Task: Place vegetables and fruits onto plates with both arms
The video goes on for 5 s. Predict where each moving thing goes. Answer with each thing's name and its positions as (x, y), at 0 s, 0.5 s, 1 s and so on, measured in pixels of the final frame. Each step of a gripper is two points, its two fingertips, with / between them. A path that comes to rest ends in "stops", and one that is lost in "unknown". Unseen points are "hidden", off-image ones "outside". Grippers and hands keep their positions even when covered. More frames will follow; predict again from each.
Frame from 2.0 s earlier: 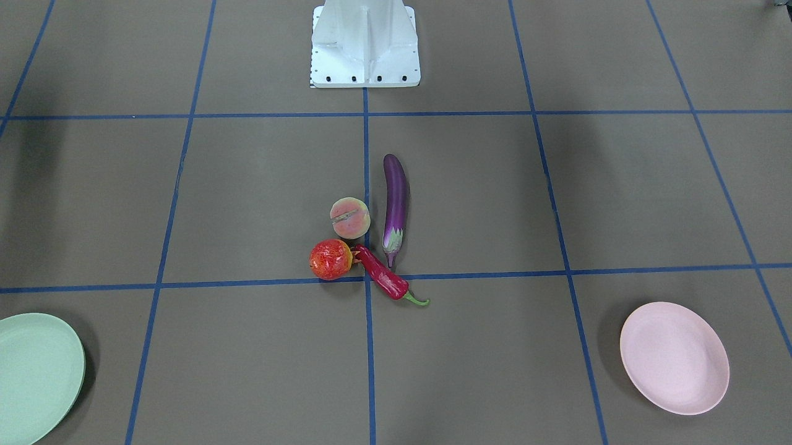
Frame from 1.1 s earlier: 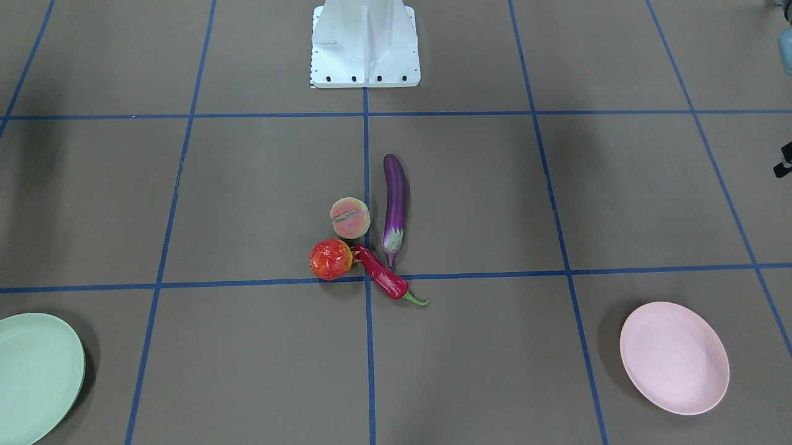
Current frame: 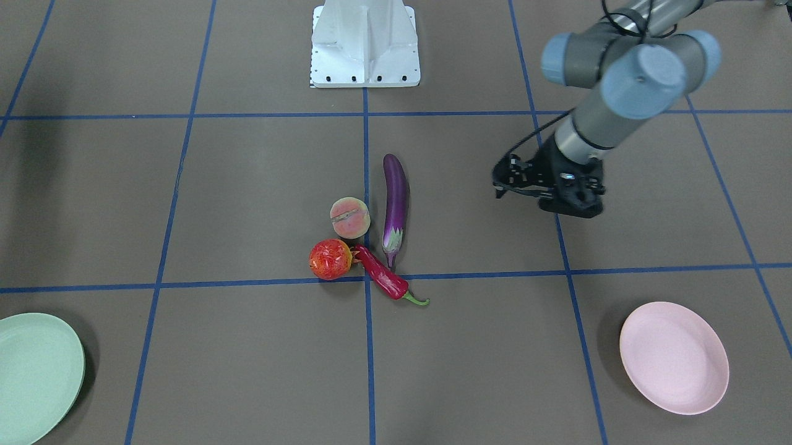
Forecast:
purple eggplant: (395, 208) (395, 208) (395, 208) (395, 208) (396, 209) (397, 210) (424, 214) (532, 248) (659, 290) (691, 347) (700, 356)
robot's left gripper: (549, 205)/(504, 197) (437, 207)/(393, 199) (413, 209)/(371, 202) (414, 215)/(373, 209) (418, 218)/(379, 213) (409, 218)/(387, 216) (428, 225)/(410, 224) (545, 235)/(527, 239) (672, 292)/(657, 302) (707, 349)/(694, 361) (731, 355)/(702, 381)
robot's right gripper: outside outside outside outside outside outside outside (4, 187)/outside (33, 188)/outside (41, 187)/outside (76, 197)/(31, 212)

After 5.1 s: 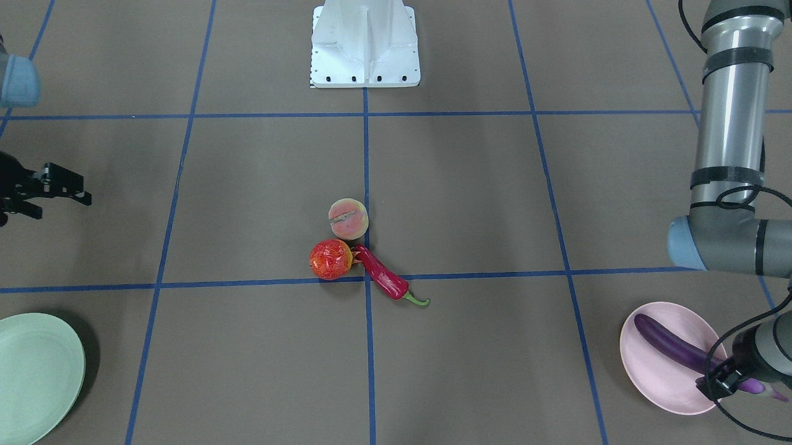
red pomegranate: (330, 260) (330, 260) (330, 260) (330, 260) (330, 260) (332, 262) (332, 265) (331, 268) (247, 308) (127, 364) (57, 388)
robot's left gripper: (737, 355)/(702, 384) (708, 355)/(670, 384) (612, 329)/(575, 356) (568, 313)/(532, 341) (562, 311)/(527, 340) (553, 308)/(518, 336) (544, 305)/(509, 333) (538, 304)/(504, 332) (473, 282)/(440, 311) (401, 247)/(369, 274) (403, 259)/(371, 287)
robot's right gripper: (93, 201)/(48, 214) (209, 208)/(164, 212) (299, 215)/(258, 207) (324, 241)/(291, 224) (329, 254)/(301, 233) (334, 267)/(311, 245) (338, 269)/(318, 248) (338, 273)/(321, 254) (293, 300)/(277, 278) (163, 366)/(143, 341) (5, 414)/outside

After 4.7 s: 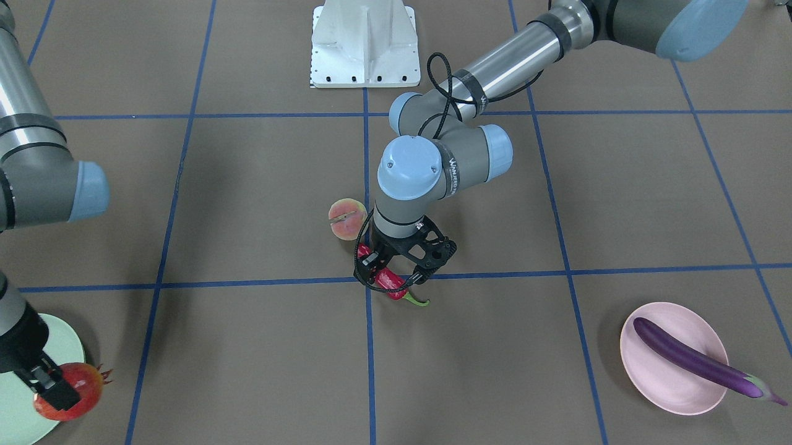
red pomegranate: (69, 391) (46, 386) (23, 381) (2, 380) (5, 422) (25, 416) stops
red chili pepper: (387, 277) (392, 285) (398, 294) (412, 305) (529, 352) (666, 388) (686, 396) stops
robot's left gripper: (401, 251)/(369, 279) (399, 265)/(371, 290) (388, 280)/(376, 291) (414, 307)/(400, 318) (565, 360)/(551, 374) (680, 388)/(671, 405) (716, 396)/(708, 414) (733, 385)/(714, 432) (720, 366)/(701, 415) (691, 345)/(669, 391) (668, 329)/(645, 373)
robot's right gripper: (82, 397)/(58, 372) outside outside outside (44, 362)/outside (178, 288)/(135, 274) (290, 198)/(251, 187) (338, 177)/(300, 167) (364, 207)/(332, 189) (365, 225)/(337, 202) (362, 233)/(335, 209)

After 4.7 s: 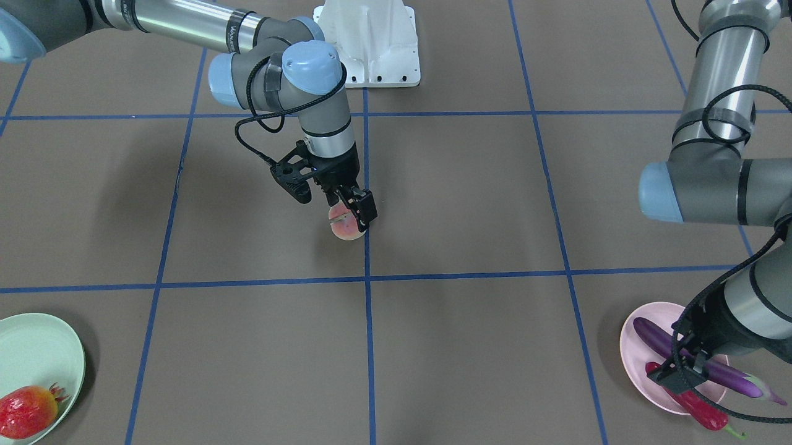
pink-yellow peach: (348, 219) (346, 219) (345, 219) (337, 218) (321, 215) (305, 213) (202, 267) (88, 328) (10, 365) (9, 361) (13, 370)
robot's left gripper: (678, 334)/(655, 378) (656, 326)/(633, 371) (646, 325)/(626, 371) (641, 323)/(622, 369) (637, 322)/(617, 368) (634, 321)/(614, 367) (629, 317)/(608, 363) (625, 316)/(603, 361) (621, 315)/(599, 360) (616, 313)/(596, 359) (642, 299)/(613, 335)
robot's right gripper: (364, 228)/(336, 205) (362, 234)/(334, 210) (361, 233)/(333, 209) (359, 224)/(333, 203) (351, 220)/(328, 202) (326, 216)/(300, 196) (178, 315)/(147, 290) (36, 388)/(1, 363) (18, 382)/outside (13, 368)/outside (11, 357)/outside

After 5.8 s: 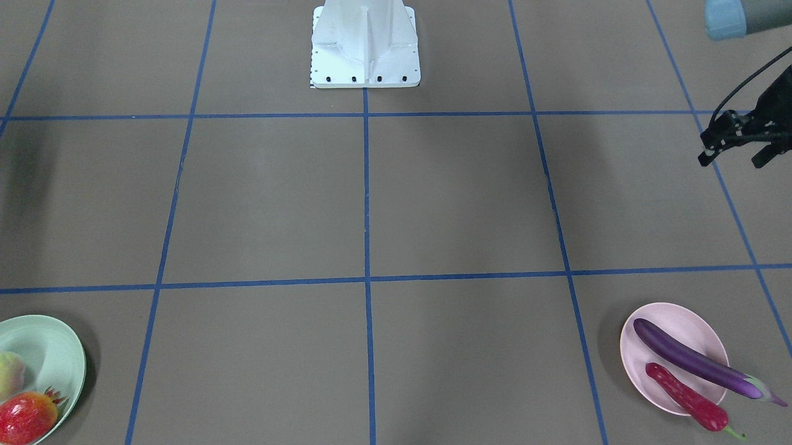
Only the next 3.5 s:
robot's left gripper: (752, 168)/(702, 166) (779, 104)/(729, 101) (780, 107)/(731, 105) (782, 118)/(733, 116) (784, 129)/(735, 128) (784, 128)/(735, 126) (784, 133)/(736, 132) (786, 139)/(741, 141)

